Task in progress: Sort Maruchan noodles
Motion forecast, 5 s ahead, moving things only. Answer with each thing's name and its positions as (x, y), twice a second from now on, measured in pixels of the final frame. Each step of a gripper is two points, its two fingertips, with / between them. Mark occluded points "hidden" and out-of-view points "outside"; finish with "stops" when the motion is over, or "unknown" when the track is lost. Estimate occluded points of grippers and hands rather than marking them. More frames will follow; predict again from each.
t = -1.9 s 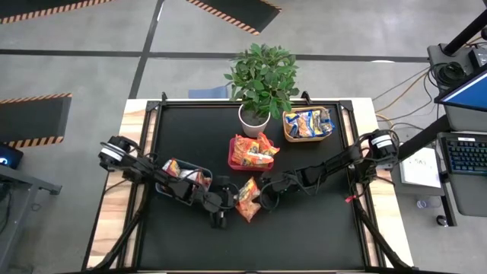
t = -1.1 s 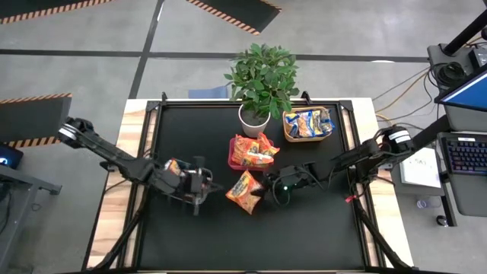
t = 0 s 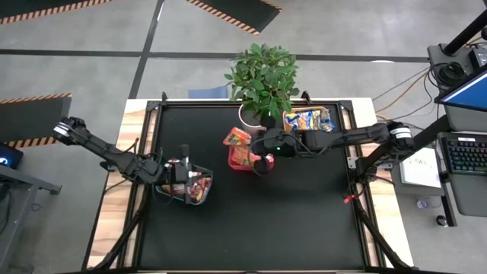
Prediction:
orange Maruchan noodle packet: (240, 141) (241, 146) (242, 148) (241, 148) (239, 148) (236, 148) (233, 147) (232, 148) (233, 148) (235, 147) (236, 147)
right gripper: (245, 145)/(245, 147) (246, 148)/(246, 151) (244, 151)/(244, 154) (241, 151)/(241, 153) (240, 149)/(240, 151) (239, 147)/(239, 149) (238, 146)/(238, 148) (234, 146)/(234, 149) (232, 144)/(234, 153) (233, 143)/(235, 156) (240, 148)/(242, 160)

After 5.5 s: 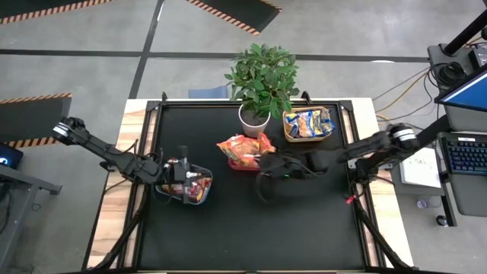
left gripper: (205, 174)/(205, 177) (193, 161)/(196, 167) (186, 152)/(186, 155) (187, 152)/(187, 155) (183, 144)/(183, 146) stops
right gripper: (253, 156)/(254, 166) (283, 158)/(288, 166) (298, 152)/(298, 155) (310, 149)/(311, 151) (317, 147)/(317, 149) (317, 141)/(317, 143) stops

